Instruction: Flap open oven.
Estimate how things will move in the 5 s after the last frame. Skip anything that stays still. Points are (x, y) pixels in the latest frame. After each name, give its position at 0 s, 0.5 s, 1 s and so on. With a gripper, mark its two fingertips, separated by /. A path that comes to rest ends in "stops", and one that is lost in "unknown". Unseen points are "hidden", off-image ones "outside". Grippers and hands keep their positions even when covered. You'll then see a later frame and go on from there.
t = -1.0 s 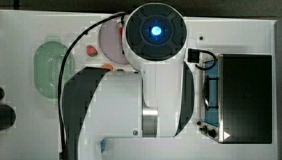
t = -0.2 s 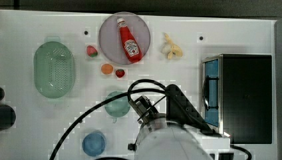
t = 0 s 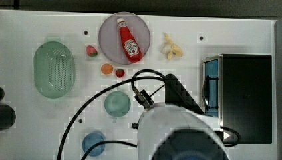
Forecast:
blue oven door with black handle: (211, 92) (211, 92) (211, 92) (211, 92) (211, 92) (211, 92) (211, 92) (206, 92) (199, 92) (191, 92) (188, 91)
gripper: (160, 119)/(149, 105) (165, 116)/(158, 107) (190, 113)/(182, 107) (223, 102)/(214, 99) (231, 101)/(223, 100) (221, 98)/(214, 98) (220, 98)/(212, 97) (215, 96)/(208, 96) (201, 93)/(193, 93) (180, 91)/(174, 92) (170, 97)/(165, 97)

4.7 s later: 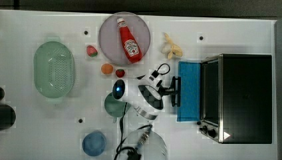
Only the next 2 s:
gripper: (173, 93)/(168, 94) (167, 92)/(161, 92) (156, 85)/(150, 82) (154, 86)/(148, 79) (158, 93)/(152, 85)

